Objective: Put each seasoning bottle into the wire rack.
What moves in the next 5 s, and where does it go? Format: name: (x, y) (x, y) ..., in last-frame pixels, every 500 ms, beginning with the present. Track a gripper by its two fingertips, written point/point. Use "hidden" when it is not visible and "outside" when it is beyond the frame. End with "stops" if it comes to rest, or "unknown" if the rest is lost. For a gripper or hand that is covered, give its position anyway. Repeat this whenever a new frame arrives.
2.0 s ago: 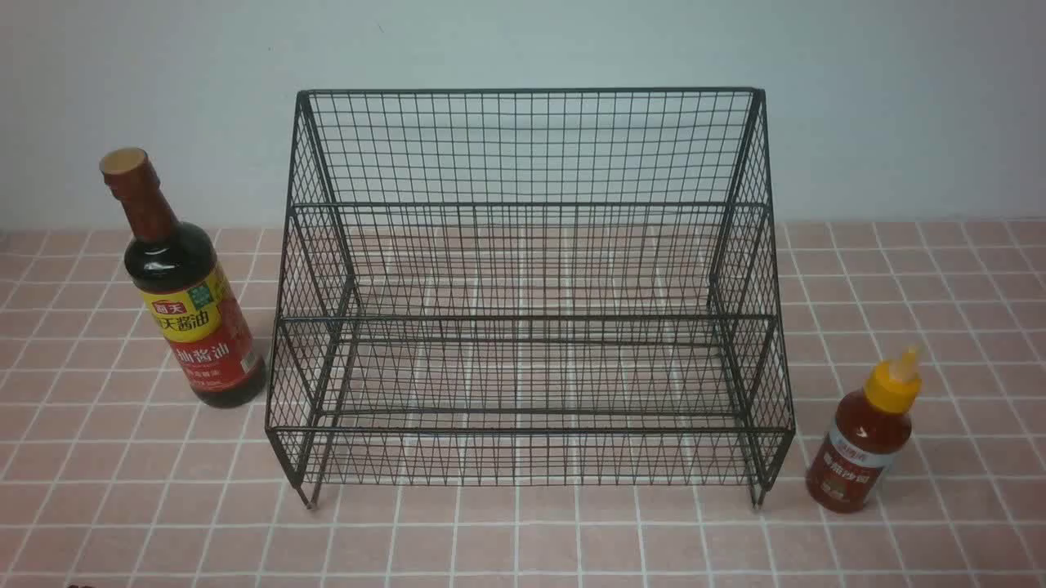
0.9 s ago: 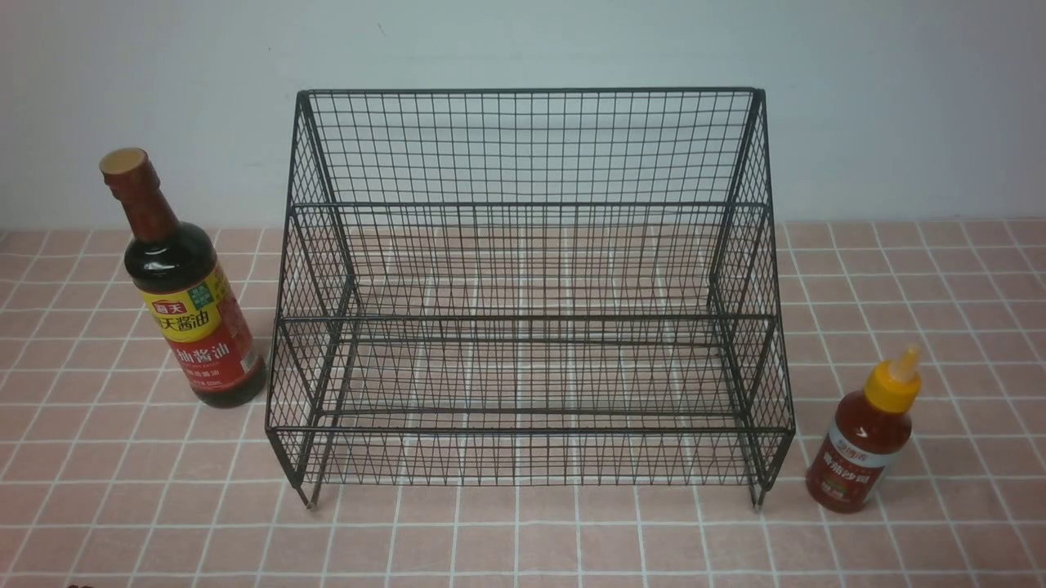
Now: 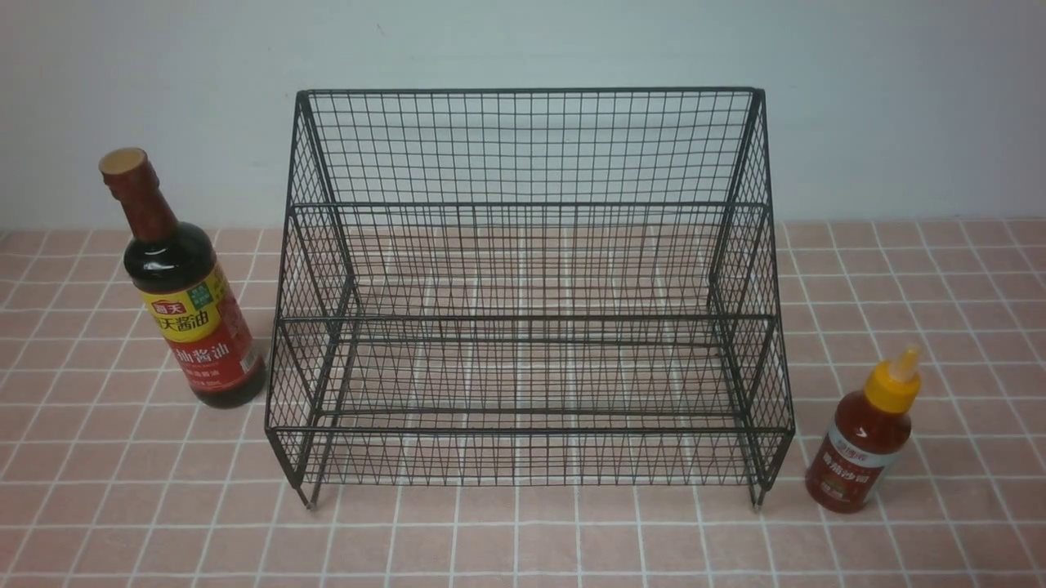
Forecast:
dark soy sauce bottle: (188, 294) (188, 294) (188, 294) (187, 294) (185, 294) (96, 160) (208, 121) (312, 170) (320, 170) (327, 178) (338, 194)
robot's left gripper: outside (55, 185)/(85, 185) (36, 116)/(120, 108) (95, 142)/(170, 135) (135, 170)/(172, 166) outside outside outside outside outside outside

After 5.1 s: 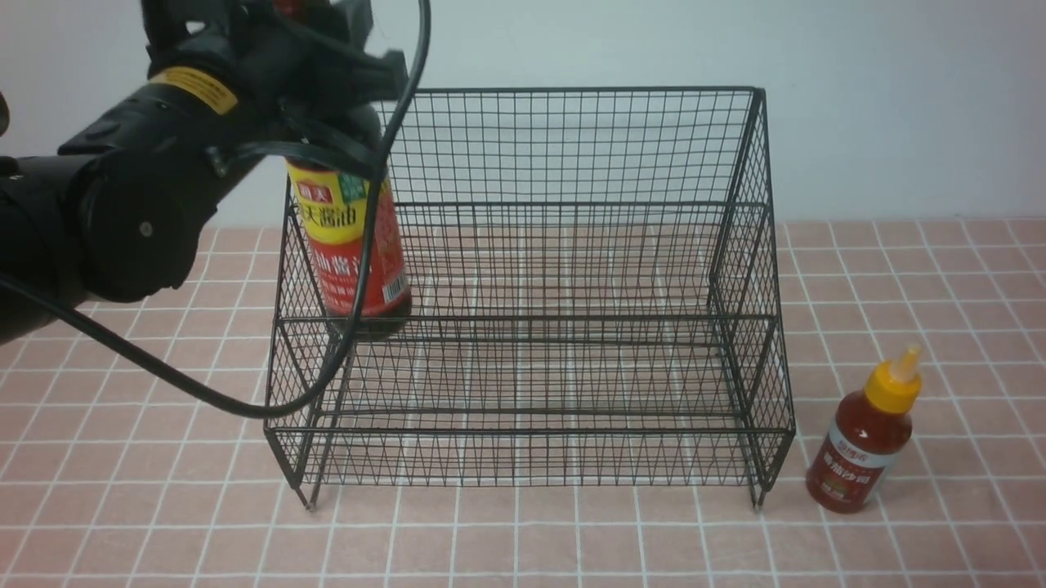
dark soy sauce bottle: (340, 198) (371, 269) (379, 274) (385, 277) stops
robot's left gripper: (331, 9)/(370, 11) (366, 145)/(401, 149) (378, 159)/(412, 163) (364, 176)/(424, 184) (255, 29)/(307, 35) outside outside (1, 492)/(1, 492) outside stops

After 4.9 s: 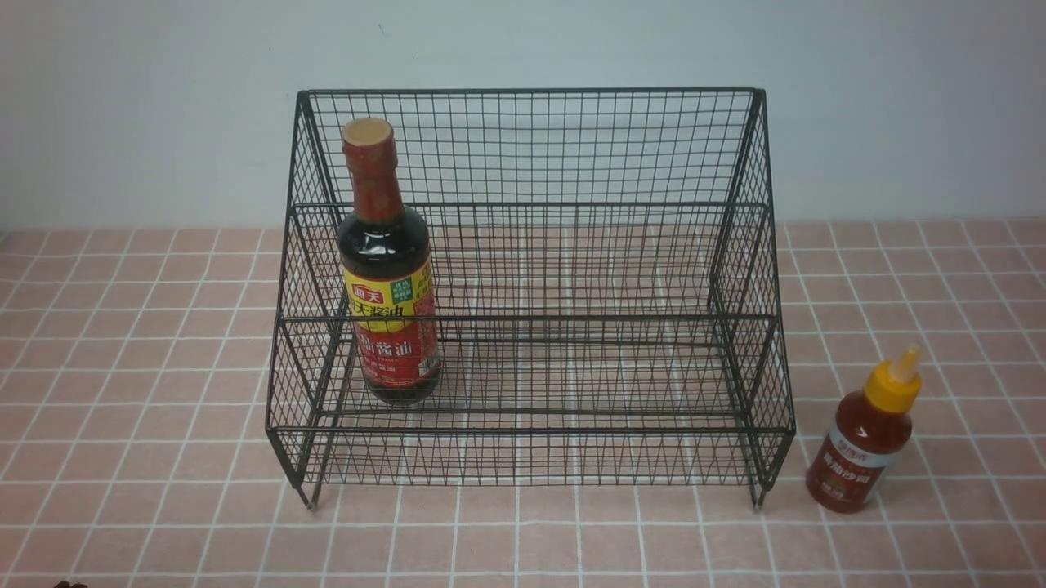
red sauce bottle with yellow cap: (865, 438) (865, 438) (865, 438) (864, 438) (861, 439) (859, 439) (883, 346) (846, 297) (704, 348) (694, 371) (683, 394)
robot's right gripper: outside outside outside outside (903, 303)/(970, 296) (856, 363)/(891, 361) (920, 248)/(961, 236) (804, 189)/(842, 158) (674, 276)/(702, 252) (647, 321)/(672, 298) (645, 316)/(683, 287)

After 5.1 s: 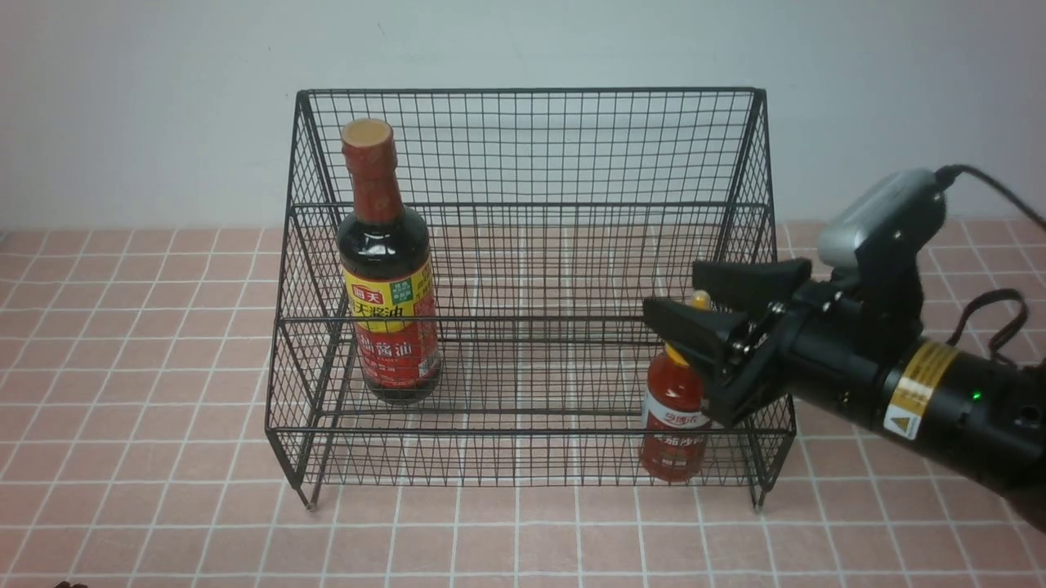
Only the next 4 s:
robot's right gripper: (651, 307)/(692, 275) (942, 176)/(971, 165) outside outside outside outside outside stops

